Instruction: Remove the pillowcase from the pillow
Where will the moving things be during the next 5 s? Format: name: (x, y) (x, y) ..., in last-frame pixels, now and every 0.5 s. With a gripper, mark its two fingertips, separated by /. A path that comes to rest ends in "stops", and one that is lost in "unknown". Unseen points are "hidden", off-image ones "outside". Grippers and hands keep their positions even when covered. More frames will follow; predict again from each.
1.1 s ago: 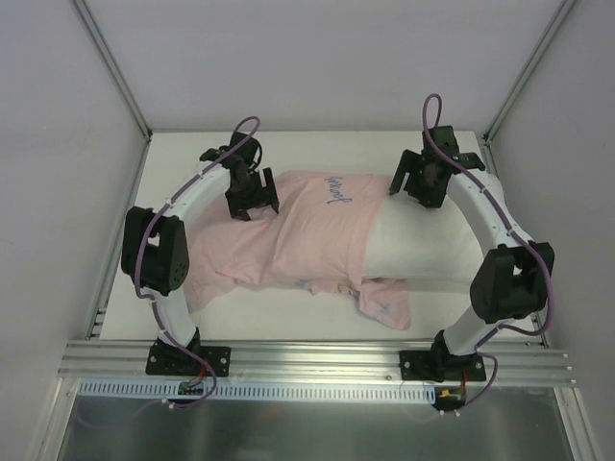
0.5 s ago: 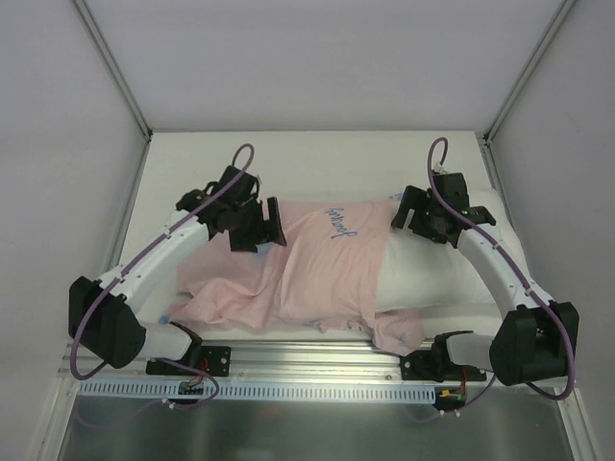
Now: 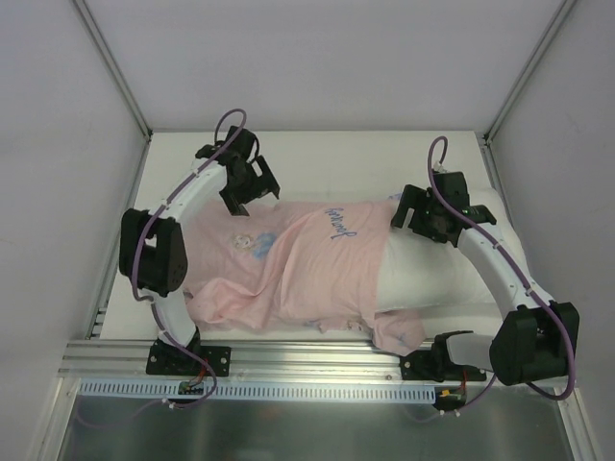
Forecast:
pink pillowcase: (290, 269) (293, 269) (291, 275) (290, 276) (289, 271) (285, 251) (230, 245) (226, 242) (235, 249) (240, 252) (241, 243)
white pillow: (404, 259) (404, 259) (405, 269) (405, 270) (406, 264) (429, 249) (437, 242) (434, 245) (434, 246) (440, 242) (448, 232)
robot's left gripper: (249, 213)/(277, 197) (264, 228)/(271, 224) (249, 211)/(250, 210) (250, 207)/(250, 206) (250, 207)/(251, 206) (200, 188)/(201, 187) (138, 176)/(139, 175) (136, 167)/(137, 165) (242, 232)/(276, 229) (258, 267)/(259, 267) (199, 210)/(200, 210)
robot's right gripper: (393, 223)/(422, 233) (392, 223)/(421, 233) (404, 225)/(436, 234) (407, 225)/(440, 228) (415, 222)/(415, 222) (476, 223)/(476, 223) (479, 226)/(479, 226) (473, 220)/(480, 227) (384, 218)/(417, 216) (396, 231)/(396, 231) (453, 191)/(453, 191)

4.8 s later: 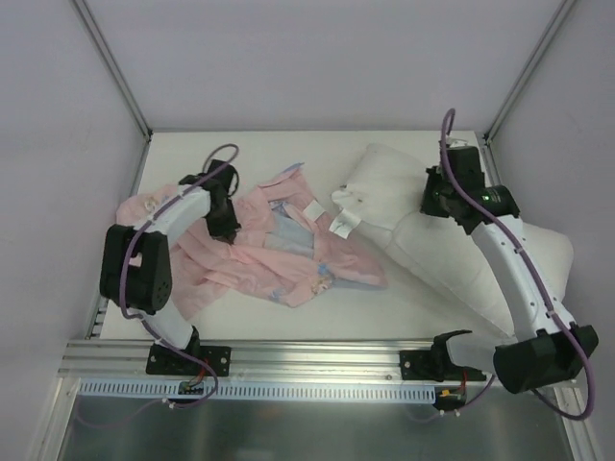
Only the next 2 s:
pink pillowcase: (245, 245) (234, 241) (225, 239) stops
white pillow: (454, 236) (440, 226) (430, 220) (430, 226) (430, 229)
robot's left gripper: (231, 242)/(232, 242) (189, 190)/(190, 190) (168, 196)/(193, 178) (216, 199)/(251, 191) unknown
robot's right gripper: (425, 204)/(425, 204) (445, 178)/(445, 178) (397, 174)/(428, 187) (433, 181)/(469, 193) unknown

